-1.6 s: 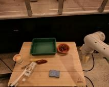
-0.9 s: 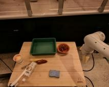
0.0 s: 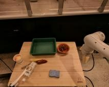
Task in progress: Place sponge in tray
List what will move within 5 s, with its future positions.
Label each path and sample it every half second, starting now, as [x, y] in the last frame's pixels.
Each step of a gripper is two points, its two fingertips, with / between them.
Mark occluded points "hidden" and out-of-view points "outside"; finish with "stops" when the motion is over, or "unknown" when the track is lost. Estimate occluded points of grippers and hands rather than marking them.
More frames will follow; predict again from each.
robot's right gripper: [84, 64]/[81, 51] [84, 66]/[80, 53] [83, 68]/[78, 56] [82, 69]/[77, 57] [79, 71]/[73, 59] [75, 73]/[69, 60] [71, 74]/[65, 62] [69, 76]/[62, 64] [66, 77]/[60, 65] [64, 77]/[57, 66] [62, 78]/[56, 66]

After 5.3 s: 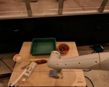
robot's right gripper: [61, 78]/[55, 67] [60, 79]/[54, 68] [60, 78]/[53, 68] [59, 78]/[51, 68] [58, 78]/[51, 68] [58, 78]/[50, 68] [57, 79]/[50, 69] [57, 79]/[49, 69] [56, 79]/[49, 70] [56, 79]/[49, 71] [56, 79]/[49, 72]

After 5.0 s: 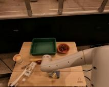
blue sponge: [54, 74] [56, 74] [57, 75] stops

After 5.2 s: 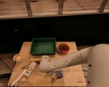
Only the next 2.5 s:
robot's right gripper: [56, 79]/[48, 73] [56, 80]/[48, 73] [56, 80]/[48, 74] [58, 80]/[50, 71] [60, 80]/[53, 70] [59, 78]/[56, 73]

